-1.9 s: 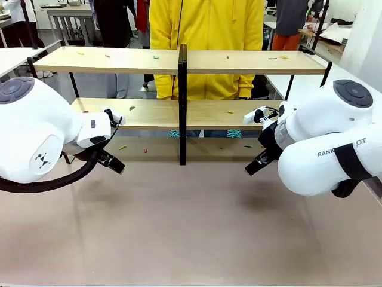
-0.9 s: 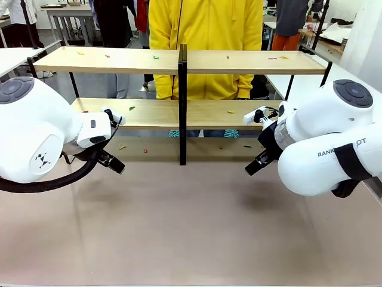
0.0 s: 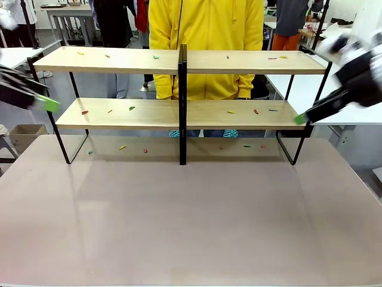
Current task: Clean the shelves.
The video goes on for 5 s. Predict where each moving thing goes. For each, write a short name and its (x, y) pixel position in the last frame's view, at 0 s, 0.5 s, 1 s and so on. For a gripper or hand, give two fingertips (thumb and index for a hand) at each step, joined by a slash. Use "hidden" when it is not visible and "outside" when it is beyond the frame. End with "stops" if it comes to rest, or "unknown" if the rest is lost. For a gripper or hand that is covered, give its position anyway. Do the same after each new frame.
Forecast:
turquoise microfiber duster: (230, 129) (230, 129) (210, 101) (199, 68) (227, 17) (233, 2) (251, 2) (263, 14) (261, 24) stops
left gripper: (58, 108)/(57, 106) (4, 79)/(3, 78) (21, 78)/(20, 77) (35, 76)/(34, 75) (39, 69)/(38, 68) (41, 69)/(40, 68) stops
right gripper: (295, 121)/(297, 121) (331, 77)/(332, 77) (325, 77)/(326, 77) (320, 78)/(321, 78) (318, 82)/(320, 82) (320, 83)/(321, 83) (323, 74)/(324, 74) (307, 72)/(308, 72) (296, 72)/(298, 73) stops
hand on the right: outside outside outside (228, 44)/(225, 51) (224, 7)/(222, 12) (233, 0)/(228, 2) (239, 4)/(233, 8) (240, 13)/(234, 18) (237, 16)/(230, 21) stops

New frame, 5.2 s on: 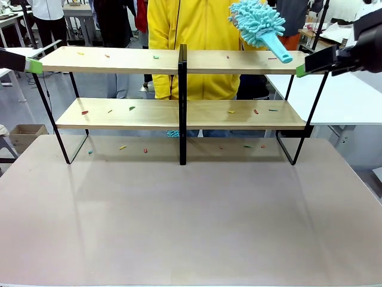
turquoise microfiber duster: (261, 27) (262, 27) (263, 27) (264, 26) (266, 26) (268, 25) (285, 22) (361, 11) hidden (379, 7) (377, 7)
turquoise microfiber duster: (174, 129) (174, 129) (174, 129) (174, 129) (175, 129) (178, 129) (183, 129) (186, 130) hidden hidden (192, 132)
right gripper: (297, 71)/(298, 74) (315, 40)/(334, 62) (315, 35)/(330, 66) (292, 22)/(302, 56) (280, 26)/(290, 47) (278, 35)/(285, 41) (281, 38)/(285, 41) outside outside outside outside
hand on the right: (236, 14)/(230, 20) (238, 14)/(231, 20) (239, 14)/(233, 19) (240, 13)/(234, 19) (241, 13)/(235, 18) (236, 19)/(237, 27) (224, 32)/(238, 46) outside (240, 133)/(244, 137) (237, 134)/(241, 138) (232, 129)/(235, 134)

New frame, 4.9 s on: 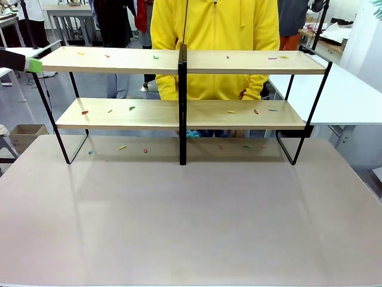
turquoise microfiber duster: (379, 7) (370, 7) (321, 13) (250, 25) (270, 23) (316, 16) (314, 27) (277, 43) (321, 52) (334, 18) (314, 20)
turquoise microfiber duster: (192, 132) hidden hidden (171, 84) (152, 85) (130, 87) (106, 89) (91, 91) (74, 94) (118, 79) (160, 102)
small reddish paper scrap: (227, 57) (227, 57) (227, 57) (227, 57) hidden (227, 57) (227, 57) hidden hidden hidden (294, 154)
thin red paper scrap: (272, 59) (272, 59) (272, 59) (272, 59) (272, 59) (272, 59) (272, 59) hidden hidden (309, 56) (292, 133)
yellow paper scrap: (284, 57) (284, 57) (284, 57) (284, 57) (284, 57) (284, 57) (284, 57) hidden hidden (312, 57) hidden
red paper scrap: (85, 112) (85, 112) (85, 112) (85, 112) (85, 112) (85, 112) (85, 112) hidden (51, 158) stops
thin olive paper scrap: (110, 111) (110, 111) (110, 111) (110, 111) (110, 111) (110, 111) hidden hidden (63, 157) stops
dark green paper scrap: (132, 108) (132, 108) (132, 108) (132, 108) (132, 108) hidden hidden hidden (67, 154) stops
right gripper: outside outside outside (292, 36)/(294, 32) (318, 32)/(319, 28) (371, 26)/(372, 23) (359, 42)/(361, 38) (302, 54)/(307, 51) (340, 64)/(345, 61) (352, 35)/(356, 33) (338, 37)/(342, 36)
hand on the left: outside outside (198, 90)/(194, 95) (169, 57)/(164, 61) (159, 54)/(153, 58) (144, 58)/(138, 62) (129, 59)/(122, 63) (120, 61)/(113, 65) (112, 71)/(106, 74) (134, 62)/(127, 66) (150, 85)/(145, 90)
hand on the right: (230, 132)/(234, 136) (238, 117)/(241, 123) (244, 108)/(246, 115) outside (238, 111)/(241, 118) (237, 111)/(239, 118) (235, 111)/(237, 118) (234, 111)/(237, 118) (233, 111)/(236, 118) (232, 111)/(235, 118) (230, 111)/(233, 118)

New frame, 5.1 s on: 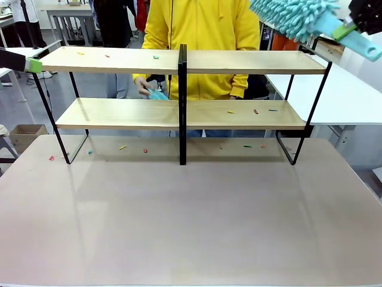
turquoise microfiber duster: (310, 21) (325, 9) hidden (379, 2) hidden hidden hidden (284, 47) (300, 40) (321, 32) (342, 24)
turquoise microfiber duster: (169, 106) (175, 134) hidden hidden hidden (171, 130) (174, 90) (167, 29) (149, 20) (129, 23) (108, 27)
right gripper: (335, 38)/(339, 36) (381, 33)/(381, 31) outside outside outside outside outside (368, 68)/(367, 62) outside outside outside
hand on the left: (153, 89)/(149, 95) (168, 120)/(164, 124) (165, 131)/(162, 135) (165, 135)/(162, 139) (166, 128)/(162, 132) (167, 112)/(162, 118) (160, 68)/(158, 76) (157, 26)/(153, 34) (146, 16)/(143, 22) (132, 14)/(132, 18) (118, 11)/(121, 13)
hand on the right: (230, 111)/(232, 118) (232, 116)/(235, 123) (232, 127)/(235, 132) (236, 135)/(240, 139) (238, 131)/(240, 135) (230, 130)/(232, 135) outside outside outside outside outside

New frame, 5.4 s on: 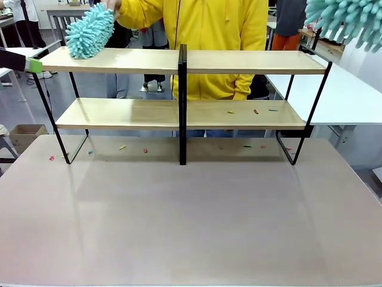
turquoise microfiber duster: (358, 18) (352, 45) (266, 173) (246, 181) (228, 186) (172, 178) (160, 169) (158, 162) (156, 161) (143, 161) (127, 158)
turquoise microfiber duster: (92, 30) (69, 33) (31, 42) (87, 21) (167, 83) hidden hidden hidden hidden (202, 89) (212, 87)
right gripper: outside outside (353, 185)/(352, 178) (322, 191)/(321, 185) (266, 197)/(268, 192) (195, 192)/(201, 188) (180, 187)/(186, 183) (170, 181)/(175, 179) (162, 179)/(168, 177) (149, 180)/(155, 179) (134, 176)/(140, 175)
hand on the left: (107, 10)/(112, 10) (78, 8)/(84, 10) (53, 8)/(60, 10) (86, 14)/(90, 17) (131, 63)/(126, 67) outside outside outside outside outside (208, 54)/(204, 60)

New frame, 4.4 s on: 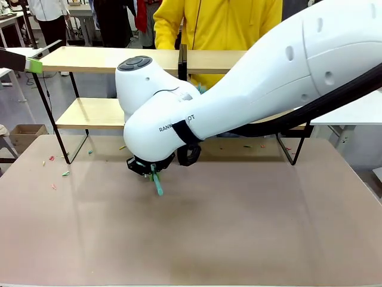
turquoise microfiber duster: (146, 161) (130, 159) (107, 157) (100, 157) (106, 162) (124, 183) (138, 171) (161, 142) (218, 96) (233, 83) (189, 122)
turquoise microfiber duster: (200, 90) (210, 87) (236, 94) (263, 97) (273, 97) (254, 91) hidden hidden hidden (221, 129) (205, 106)
teal paper scrap: (90, 152) (90, 152) hidden hidden hidden hidden (91, 197) stops
yellow paper scrap: (122, 148) hidden hidden hidden hidden (107, 148) hidden (107, 148) stops
right gripper: (152, 181)/(158, 179) (137, 177)/(143, 175) (119, 175)/(125, 173) (114, 177)/(120, 174) (127, 180)/(132, 177) (170, 188)/(172, 185) (191, 182)/(192, 177) (212, 166)/(214, 163) (259, 138)/(261, 134) (270, 132)/(272, 129) (225, 162)/(228, 159)
hand on the left: outside (208, 54)/(204, 60) outside outside outside outside outside outside outside outside (202, 90)/(196, 93)

